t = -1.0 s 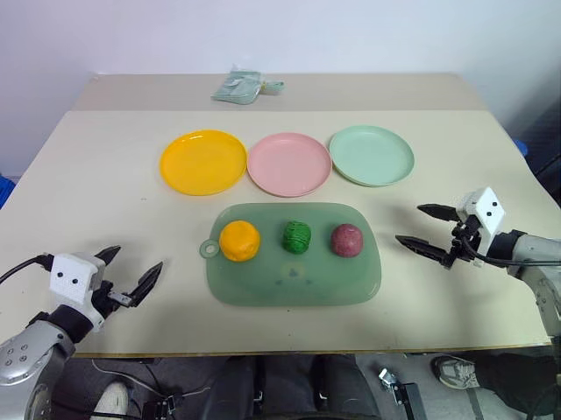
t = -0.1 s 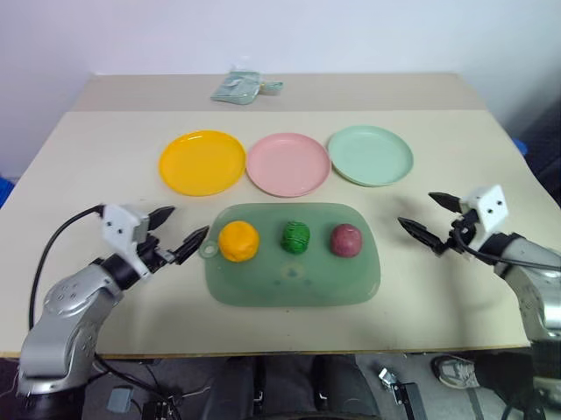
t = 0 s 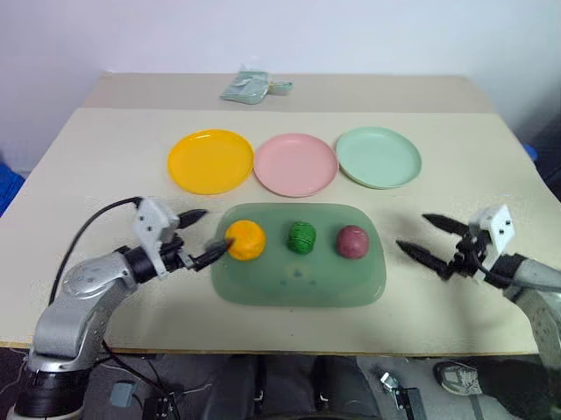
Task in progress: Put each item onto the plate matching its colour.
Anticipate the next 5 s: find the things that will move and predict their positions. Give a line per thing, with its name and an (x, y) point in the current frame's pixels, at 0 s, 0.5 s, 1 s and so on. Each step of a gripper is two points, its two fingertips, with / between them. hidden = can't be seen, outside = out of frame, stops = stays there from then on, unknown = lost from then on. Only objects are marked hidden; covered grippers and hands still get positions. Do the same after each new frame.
orange ball-shaped fruit: (245, 240) (240, 237) (208, 167) (198, 156) (201, 162) (211, 171) (209, 171) (209, 171) (205, 172) (199, 173) (209, 171)
green toy vegetable: (301, 237) (301, 237) (301, 237) (301, 237) (299, 235) (298, 230) (296, 228) (297, 225) (313, 175) (370, 162) (377, 166)
left gripper: (209, 211)/(234, 239) (235, 224)/(253, 254) (196, 161)/(225, 173) (186, 152)/(210, 162) (190, 173)/(216, 192) (216, 225)/(240, 260) (222, 228)/(245, 262) (221, 228)/(244, 262) (221, 228)/(244, 262) (224, 231)/(247, 264) (219, 238)/(241, 273)
right gripper: (422, 214)/(395, 241) (392, 228)/(370, 259) (377, 211)/(355, 243) (356, 203)/(334, 237) (323, 206)/(307, 236) (292, 213)/(285, 231) (298, 192)/(281, 224) (298, 205)/(282, 231) (319, 160)/(301, 178) (363, 157)/(347, 169) (351, 218)/(337, 249)

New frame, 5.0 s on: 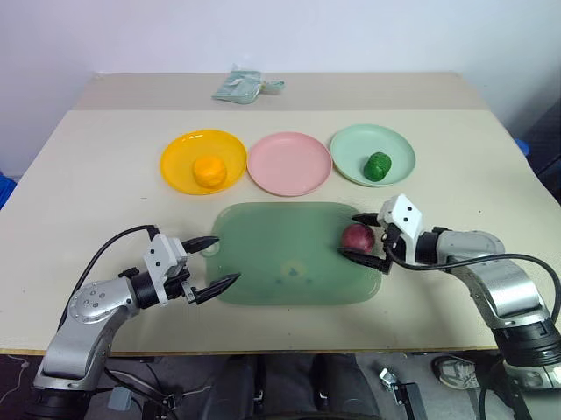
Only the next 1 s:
dark red round fruit: (358, 240) (302, 177) (286, 164)
left gripper: (219, 238)/(241, 273) (208, 228)/(232, 260) (195, 224)/(226, 252)
right gripper: (351, 218)/(337, 249) (298, 158)/(281, 179) (294, 146)/(274, 150)

